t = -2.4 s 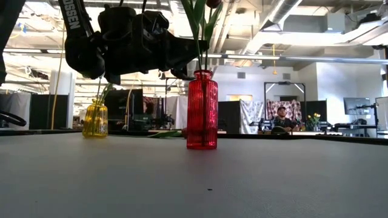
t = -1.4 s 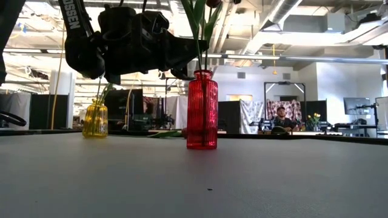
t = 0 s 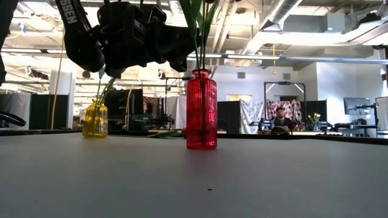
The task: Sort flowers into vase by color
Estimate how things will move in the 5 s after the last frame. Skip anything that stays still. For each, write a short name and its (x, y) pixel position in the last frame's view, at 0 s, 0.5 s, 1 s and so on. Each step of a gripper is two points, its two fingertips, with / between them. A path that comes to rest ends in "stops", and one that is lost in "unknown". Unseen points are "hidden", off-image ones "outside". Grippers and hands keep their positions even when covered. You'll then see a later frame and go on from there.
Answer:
robot's left gripper: (204, 37)/(199, 32) (201, 44)/(197, 39) (200, 53)/(195, 48) (198, 61)/(194, 56) (199, 72)/(196, 67) (194, 81)/(193, 77) (181, 89)/(182, 88) (176, 96)/(177, 97) (179, 65)/(180, 66) (179, 33)/(181, 34) (173, 33)/(174, 34)
robot's right gripper: outside outside outside (193, 1)/(193, 2) (196, 19)/(196, 20) (197, 24)/(198, 28) (209, 21)/(209, 29) (225, 4)/(223, 14) outside/(232, 6) outside/(236, 7) outside/(238, 6)

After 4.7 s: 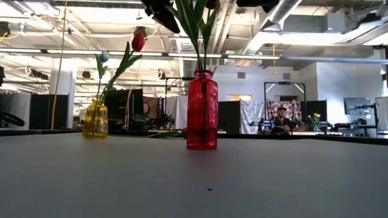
robot's left gripper: (176, 32)/(178, 33) (170, 31)/(172, 31) (142, 46)/(146, 46) (127, 77)/(130, 77) (121, 97)/(124, 98) (127, 99)/(130, 100) (129, 106)/(131, 108) (134, 99)/(137, 101) (158, 85)/(161, 86) (169, 73)/(172, 76) (178, 83)/(181, 85)
robot's right gripper: outside/(238, 6) outside/(238, 6) outside/(238, 6) (242, 1)/(238, 12) (243, 2)/(238, 13) (243, 2)/(238, 13) outside/(240, 10) stops

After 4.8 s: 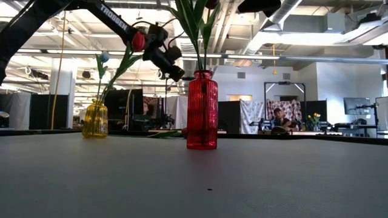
red tulip with green leaves: (162, 134) (162, 134) (162, 134) (162, 134) (162, 134) (162, 134) (162, 134) (162, 134) (162, 134) (165, 132) (174, 123)
robot's left gripper: (177, 74)/(179, 77) (182, 96)/(184, 98) (177, 113)/(179, 115) (166, 127)/(166, 129) (162, 132)/(161, 133) (162, 130)/(161, 130) (156, 132)/(155, 133) (152, 132)/(150, 133) (146, 137)/(144, 138) (146, 137)/(146, 137) (160, 128)/(160, 128)

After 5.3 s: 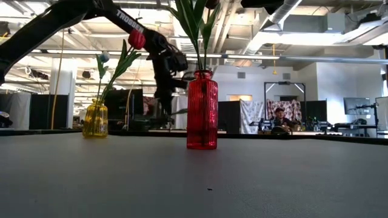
red tulip with green leaves: (181, 112) (195, 72) (199, 21) hidden hidden hidden hidden hidden (230, 7) (213, 15) (212, 20)
robot's left gripper: (169, 114)/(169, 115) (186, 81)/(186, 81) (187, 37)/(187, 37) outside outside outside outside outside outside outside outside
robot's right gripper: outside/(243, 6) outside/(245, 6) outside/(248, 11) (254, 0)/(247, 12) outside/(248, 10) outside outside outside outside outside outside

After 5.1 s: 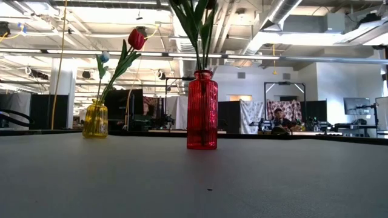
red tulip with green leaves: (212, 21) (210, 21) (208, 23) (206, 29) (205, 36) (209, 41) (215, 44) (218, 45) stops
robot's left gripper: outside outside outside (207, 28)/(207, 28) (203, 52)/(203, 52) (201, 56)/(201, 56) (197, 65)/(197, 65) (196, 60)/(196, 55) (174, 47)/(169, 38) (167, 10)/outside outside

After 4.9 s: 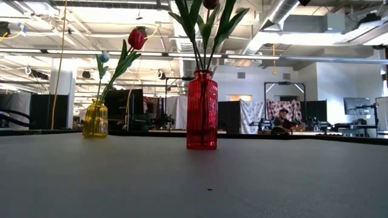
robot's left gripper: outside outside outside (90, 5)/outside (91, 22)/(89, 14) (94, 37)/(92, 28) (96, 43)/(92, 34) (95, 45)/(90, 36) (92, 42)/(83, 33) (89, 64)/(81, 57) (80, 84)/(72, 81)
robot's right gripper: outside outside outside (296, 6)/(294, 11) (308, 27)/(307, 32) (313, 48)/(311, 53) (314, 56)/(312, 59) (314, 51)/(314, 52) stops

